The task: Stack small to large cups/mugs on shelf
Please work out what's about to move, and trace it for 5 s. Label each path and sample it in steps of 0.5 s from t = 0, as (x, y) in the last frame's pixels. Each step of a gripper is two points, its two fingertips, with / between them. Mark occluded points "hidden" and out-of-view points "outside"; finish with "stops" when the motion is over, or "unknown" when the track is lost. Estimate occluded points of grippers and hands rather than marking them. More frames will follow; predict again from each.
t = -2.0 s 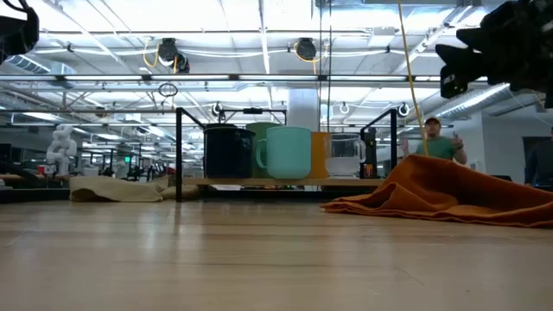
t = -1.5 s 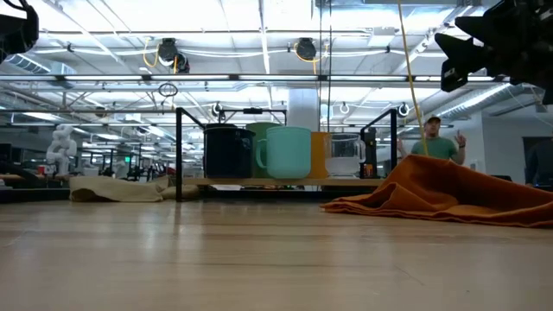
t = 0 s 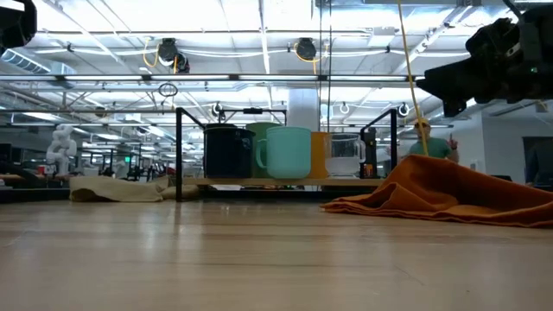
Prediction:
robot's left gripper: outside outside outside outside outside outside outside (139, 40)/(130, 18) (149, 69)/(141, 49) (148, 68)/(133, 46) (146, 76)/(128, 56)
robot's right gripper: (425, 78)/(419, 84) (425, 68)/(418, 75) (425, 56)/(419, 64) (427, 45)/(420, 54) stops

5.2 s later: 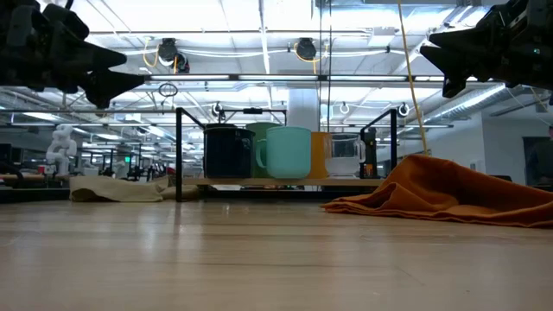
robot's left gripper: (144, 81)/(125, 61) (143, 87)/(125, 62) (143, 88)/(126, 62) (143, 88)/(126, 62) (142, 96)/(124, 71) stops
robot's right gripper: (427, 43)/(420, 52) (435, 39)/(425, 48) (451, 30)/(437, 41) (462, 16)/(446, 27) (433, 74)/(425, 82) (431, 97)/(425, 102) (431, 95)/(424, 100) (431, 95)/(424, 100) (431, 94)/(424, 99) (429, 83)/(422, 87) (430, 92)/(423, 97)

